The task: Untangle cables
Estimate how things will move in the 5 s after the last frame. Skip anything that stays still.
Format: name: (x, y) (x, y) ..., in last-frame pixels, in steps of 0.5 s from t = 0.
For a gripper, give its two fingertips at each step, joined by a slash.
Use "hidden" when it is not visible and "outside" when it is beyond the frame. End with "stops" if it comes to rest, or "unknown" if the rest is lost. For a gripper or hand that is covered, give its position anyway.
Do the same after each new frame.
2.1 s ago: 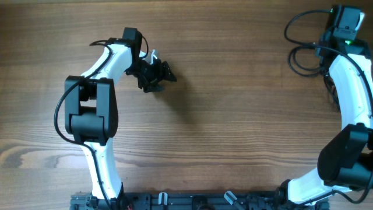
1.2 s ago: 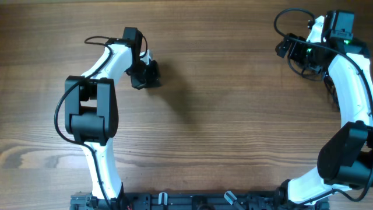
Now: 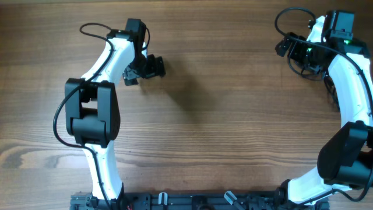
robot's right gripper: (276, 48)/(299, 60) (276, 48)/(299, 60) (276, 48)/(299, 60) (276, 48)/(299, 60) (273, 48)/(296, 60) (274, 34)/(302, 43) (291, 34)/(324, 40) (292, 55)/(329, 55) (291, 70)/(321, 69) (291, 74)/(332, 68) (291, 111)/(334, 101)

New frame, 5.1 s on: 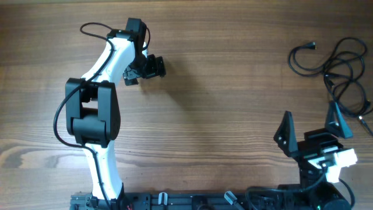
robot's left gripper: (138, 82)/(163, 76) (138, 82)/(163, 76) (138, 82)/(163, 76) (138, 82)/(163, 76) (138, 82)/(163, 76) (138, 82)/(163, 76) (138, 82)/(163, 76) (138, 82)/(163, 76) (131, 58)/(159, 50) (102, 46)/(138, 40) (99, 56)/(135, 51)
robot's right gripper: (288, 111)/(331, 101) (269, 106)/(303, 99) (262, 110)/(293, 105) stops

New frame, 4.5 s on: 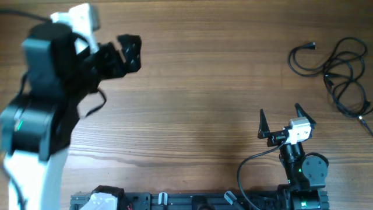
robot's left gripper: (102, 46)/(138, 40) (99, 56)/(135, 51) (125, 71)/(153, 67) (132, 95)/(156, 92) (127, 114)/(151, 110) (122, 128)/(146, 123) (108, 111)/(137, 112) (99, 111)/(130, 112) stops

